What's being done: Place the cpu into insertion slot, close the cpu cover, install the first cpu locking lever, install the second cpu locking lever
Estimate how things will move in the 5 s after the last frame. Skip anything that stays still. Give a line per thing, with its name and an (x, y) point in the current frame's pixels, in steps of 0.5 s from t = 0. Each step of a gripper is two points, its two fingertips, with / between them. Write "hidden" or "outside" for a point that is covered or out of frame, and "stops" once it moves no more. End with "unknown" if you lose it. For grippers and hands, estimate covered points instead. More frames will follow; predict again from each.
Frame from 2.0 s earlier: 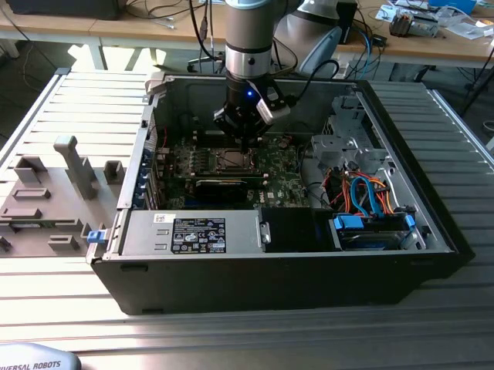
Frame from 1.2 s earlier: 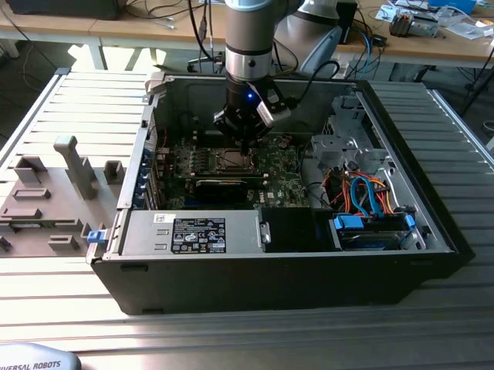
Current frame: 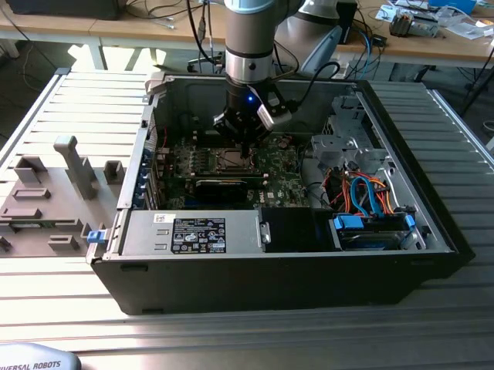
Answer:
gripper: (245, 156)/(245, 156) (245, 157)/(245, 157) (245, 158)/(245, 158) (245, 159)/(245, 160) (245, 161)/(245, 161) (246, 162)/(245, 162) (245, 159)/(245, 159) (247, 159)/(247, 159) (247, 163)/(247, 163) (245, 165)/(245, 165) (241, 167)/(241, 167)

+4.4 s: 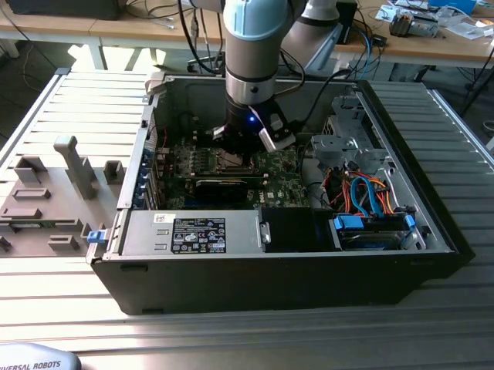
gripper: (246, 164)/(246, 164) (242, 167)/(242, 167) (235, 166)/(235, 166) (226, 166)/(226, 166) (220, 169)/(220, 169) (218, 170)/(217, 170) (214, 171)/(213, 171) stops

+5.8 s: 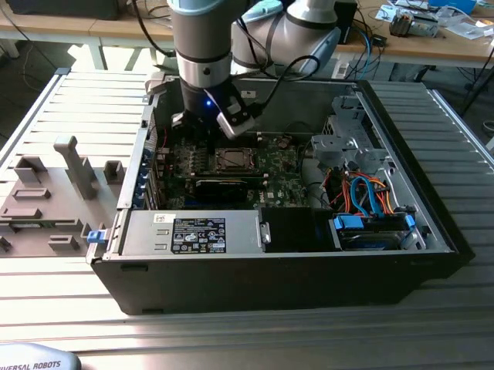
gripper: (212, 152)/(212, 152) (212, 149)/(212, 149) (221, 151)/(221, 151) (230, 153)/(230, 153) (227, 158)/(226, 158) (218, 162)/(218, 162) (218, 167)/(218, 167) (218, 169)/(217, 169) (216, 167)/(215, 168) (210, 168)/(209, 168) (209, 166)/(209, 166)

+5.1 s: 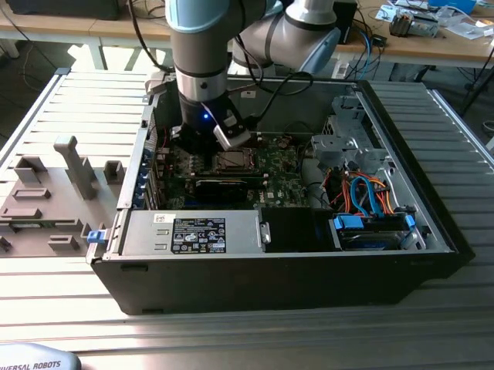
gripper: (210, 165)/(209, 165) (210, 158)/(210, 158) (217, 154)/(217, 154) (224, 153)/(224, 153) (228, 157)/(227, 157) (227, 161)/(227, 161) (224, 164)/(223, 164) (222, 167)/(222, 167) (220, 170)/(219, 170) (217, 171)/(217, 171) (214, 173)/(214, 173)

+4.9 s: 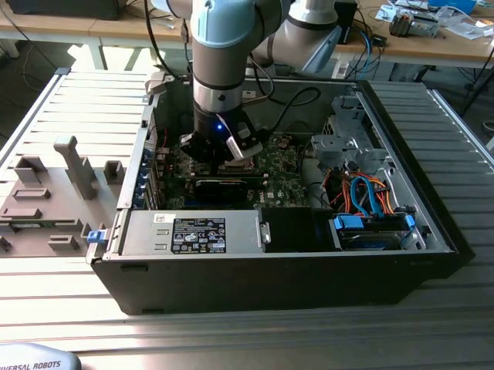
gripper: (215, 172)/(215, 172) (213, 173)/(213, 173) (213, 172)/(213, 172) (213, 171)/(213, 171) (213, 171)/(213, 171) (213, 167)/(213, 167) (213, 167)/(213, 167) (213, 160)/(213, 160) (213, 150)/(213, 150) (217, 149)/(217, 149) (223, 149)/(223, 149)

